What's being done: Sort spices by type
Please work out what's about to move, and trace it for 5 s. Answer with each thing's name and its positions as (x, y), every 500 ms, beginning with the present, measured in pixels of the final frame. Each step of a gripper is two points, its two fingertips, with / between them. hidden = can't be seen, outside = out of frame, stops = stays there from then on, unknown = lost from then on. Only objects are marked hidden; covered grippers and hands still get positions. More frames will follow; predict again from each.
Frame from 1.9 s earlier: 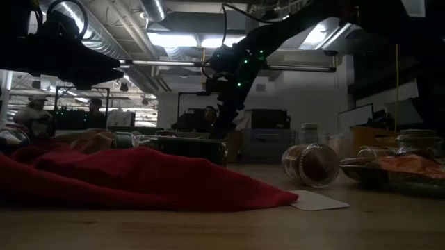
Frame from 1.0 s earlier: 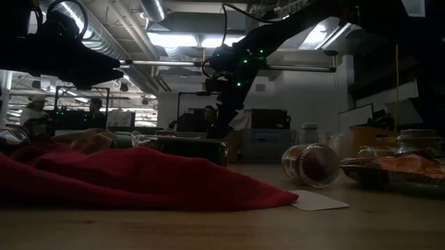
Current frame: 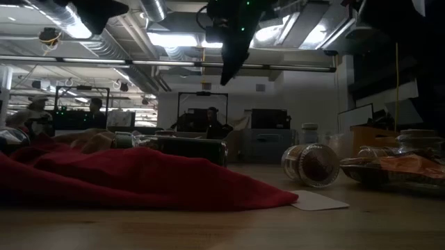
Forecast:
robot's left gripper: (127, 10)/outside (34, 17)/outside outside outside outside outside (69, 18)/(69, 0) (180, 82)/(186, 77) (187, 119)/(194, 116) (181, 126)/(189, 124) (175, 130)/(184, 127)
robot's right gripper: (224, 82)/(225, 83) (248, 67)/(242, 71) (255, 33)/(246, 40) (258, 20)/(250, 29) outside (332, 10)/(321, 21) (325, 74)/(316, 80) (311, 96)/(304, 100) (302, 108)/(295, 111) (300, 130)/(293, 131) (296, 127)/(290, 128)

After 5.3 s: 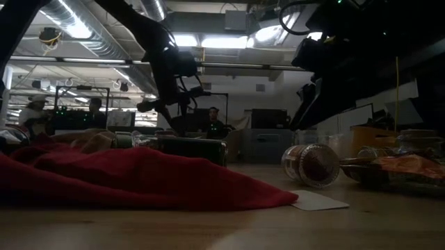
robot's left gripper: (176, 129)/(184, 127) (179, 128)/(188, 125) (181, 128)/(189, 125) (180, 129)/(188, 127) (179, 131)/(187, 128) (177, 131)/(189, 128) (181, 129)/(192, 124) (185, 106)/(195, 100) (199, 96)/(196, 90) (193, 111)/(183, 108) (187, 129)/(175, 128)

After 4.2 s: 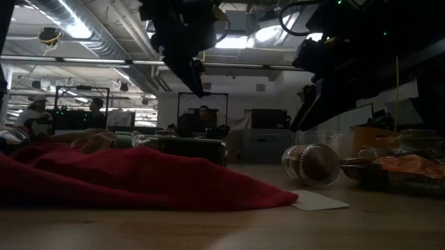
clear spice bottle with grey cap: hidden hidden hidden hidden hidden hidden (190, 142) (215, 129) (233, 121) (239, 118) (248, 112)
robot's left gripper: (200, 97)/(194, 91) (190, 123)/(180, 121) (178, 132)/(165, 130) (178, 140)/(165, 139) (173, 149)/(158, 148) (174, 160)/(162, 161) (183, 155)/(176, 156) (224, 135)/(223, 132) (227, 134)/(225, 131) (230, 132)/(228, 129) (245, 124)/(243, 121)
robot's right gripper: (298, 129)/(291, 130) (298, 129)/(291, 130) (298, 129)/(291, 130) (298, 129)/(292, 130) (298, 129)/(292, 130) (296, 127)/(289, 128) (273, 103)/(270, 106) (267, 101)/(267, 103) (264, 97)/(264, 99) stops

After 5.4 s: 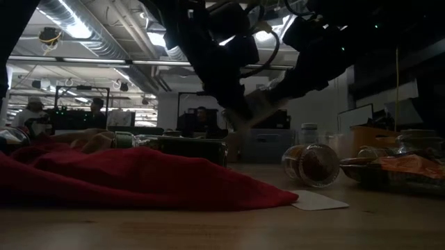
clear spice bottle with grey cap: (254, 106) (262, 101) (287, 61) (307, 28) (307, 24) (305, 29) (305, 38) (312, 65) (325, 98) stops
robot's left gripper: (252, 120)/(250, 115) (258, 115)/(257, 111) (293, 75)/(297, 68) (310, 41)/(315, 32) (313, 34)/(318, 23) (310, 43)/(315, 33) (303, 53)/(312, 42) (293, 77)/(301, 67) (297, 66)/(306, 57) (307, 40)/(317, 25) (317, 52)/(326, 36)
robot's right gripper: (267, 97)/(265, 101) (293, 80)/(288, 85) (324, 67)/(321, 74) (323, 27)/(311, 46) (315, 9)/(303, 30) (298, 19)/(292, 32) (298, 21)/(292, 33) (305, 71)/(300, 78) (316, 95)/(310, 102) stops

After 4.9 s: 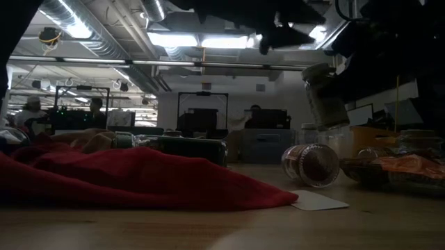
clear spice bottle with grey cap: (325, 97) (328, 101) (330, 101) (330, 102) (326, 101) (294, 96) (243, 95) (196, 105) (172, 115) (164, 128) (158, 137)
robot's left gripper: (316, 41)/(325, 24) (317, 74)/(326, 62) (321, 89)/(330, 80) (319, 89)/(325, 83) (315, 90)/(319, 83) (295, 91)/(298, 85) (242, 79)/(245, 75) (190, 101)/(195, 98) (170, 108)/(176, 106) (165, 124)/(171, 122) (164, 134)/(170, 133)
robot's right gripper: (316, 95)/(310, 101) (318, 99)/(313, 106) (320, 97)/(314, 106) (320, 97)/(313, 105) (318, 95)/(312, 105) (306, 86)/(305, 97) (292, 75)/(297, 85) (291, 80)/(296, 91) (297, 88)/(300, 99) (300, 93)/(303, 103) (300, 94)/(304, 104)

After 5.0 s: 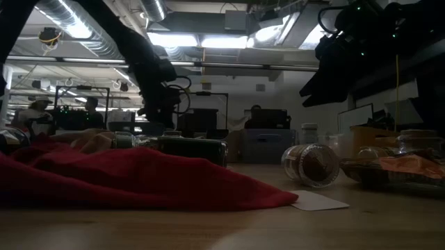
small glass jar of brown spice: (172, 142) (172, 142) (172, 142) (172, 142) (172, 142) (172, 142) (174, 142) (176, 142) (208, 120) (241, 97) (260, 84)
robot's left gripper: (164, 134)/(170, 133) (158, 138)/(167, 137) (160, 115)/(169, 113) (167, 88)/(173, 81) (176, 80)/(172, 68) (174, 104)/(161, 94) (179, 138)/(164, 137) (183, 140)/(175, 140) (205, 124)/(198, 124) (245, 89)/(243, 91) (258, 75)/(259, 76)

